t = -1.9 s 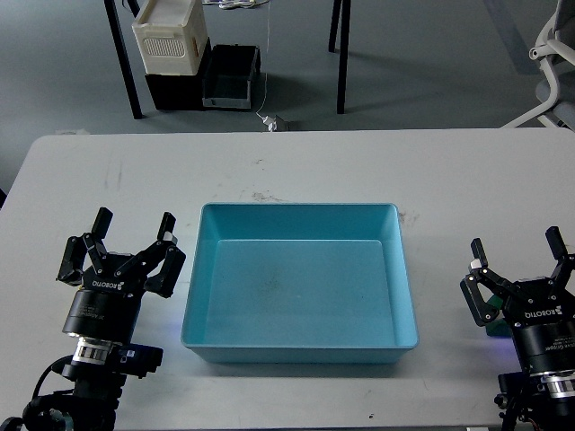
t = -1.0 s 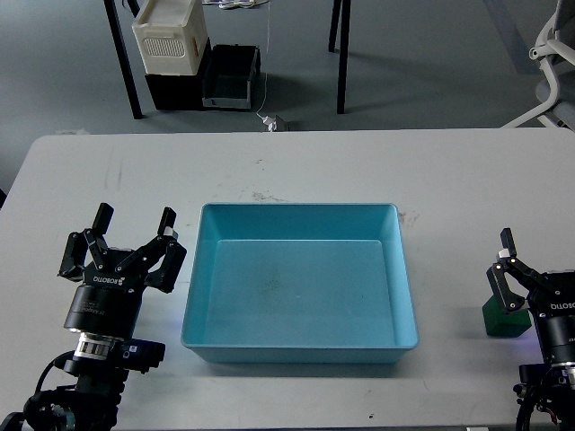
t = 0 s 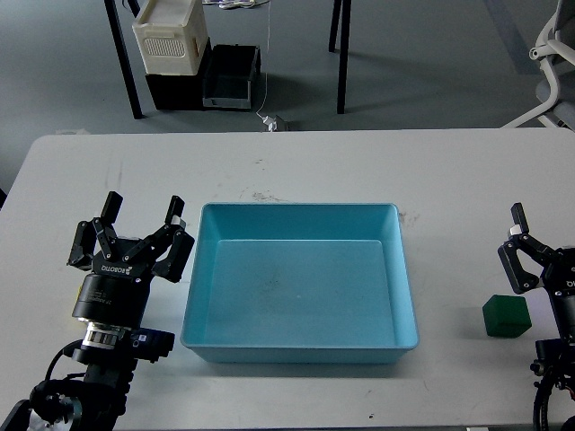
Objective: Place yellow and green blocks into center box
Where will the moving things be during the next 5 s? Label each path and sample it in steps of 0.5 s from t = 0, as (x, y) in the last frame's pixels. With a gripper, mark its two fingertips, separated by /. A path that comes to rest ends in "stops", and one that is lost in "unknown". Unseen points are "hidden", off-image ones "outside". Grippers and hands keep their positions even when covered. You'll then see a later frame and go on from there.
green block: (507, 316) (507, 316) (507, 316) (507, 316) (507, 316) (507, 316) (507, 316) (507, 316) (504, 316) (463, 248) (363, 274)
robot's left gripper: (123, 192)/(181, 199) (120, 189)/(178, 195) (119, 188)/(177, 195) (123, 188)/(181, 195) (126, 189)/(184, 196) (125, 194)/(182, 200) (125, 196)/(182, 202) (129, 199)/(185, 206) (129, 201)/(185, 208) stops
robot's right gripper: outside/(525, 201) outside/(552, 194) (548, 168)/(541, 226) (512, 222)/(545, 258) (508, 254)/(553, 276) (508, 278)/(561, 283) (492, 303)/(544, 305) (479, 312)/(530, 314) (495, 316)/(501, 316) (467, 257)/(467, 257) (347, 248)/(347, 248)

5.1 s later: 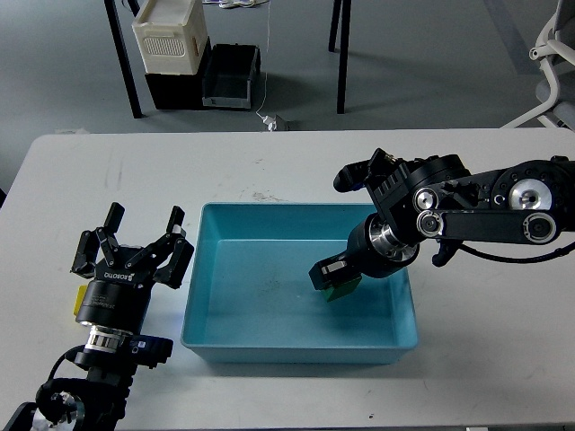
green block: (340, 280) (330, 304) stops
robot's left gripper: (126, 204)/(182, 210) (129, 204)/(185, 211) (130, 203)/(186, 210) (130, 202)/(185, 209) (129, 201)/(185, 208) (129, 201)/(184, 208) (123, 200)/(179, 206) (105, 189)/(163, 193) outside/(51, 168) outside/(7, 112) outside/(30, 22)
robot's right gripper: (338, 268)/(340, 267) (312, 291)/(359, 275) (327, 207)/(378, 216) (371, 20)/(372, 88) outside outside/(557, 72) outside/(561, 175) outside/(561, 220) outside/(536, 235) outside/(531, 234) (547, 204)/(480, 224)

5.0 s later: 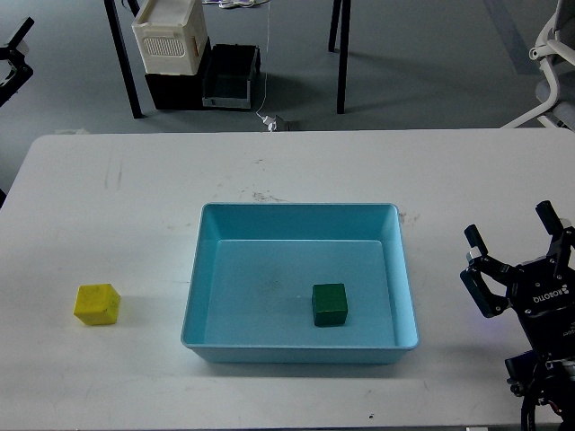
yellow block: (97, 304) (97, 304) (97, 304) (97, 304) (97, 304) (97, 304) (97, 304) (97, 304) (97, 304) (99, 303) (107, 282)
robot's left gripper: outside/(28, 25) outside/(131, 20) outside/(190, 60) (276, 133)/(234, 151) (205, 187)/(158, 184) (133, 239)/(85, 235) (121, 272)/(73, 268) (121, 285)/(75, 282) (116, 287)/(69, 285) (110, 298)/(81, 296) (102, 291)/(100, 291)
robot's right gripper: (551, 204)/(484, 224) (467, 216)/(406, 250) (454, 209)/(393, 246) (459, 207)/(397, 243) (488, 203)/(424, 236) (497, 206)/(432, 237) (496, 209)/(432, 239) stops

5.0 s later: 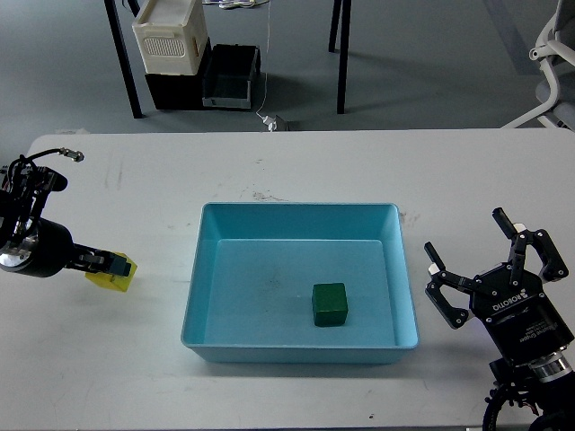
yellow block: (111, 271) (218, 255) (304, 252) (323, 281) (339, 326) stops
robot's left gripper: (105, 284)/(103, 284) (214, 187)/(213, 186) (307, 240)/(303, 237) (342, 288)/(319, 267) (339, 278)/(303, 248) (401, 132)/(355, 126) outside outside outside/(13, 137) (21, 200)/(91, 204) (79, 212)/(143, 222)
robot's right gripper: (496, 211)/(433, 241) (529, 204)/(461, 228) (543, 204)/(473, 226) (546, 205)/(476, 226) (544, 206)/(474, 227) (545, 203)/(476, 225) (548, 199)/(478, 219) outside/(509, 211) (573, 214)/(502, 225) (554, 225)/(484, 239) (538, 235)/(469, 252)

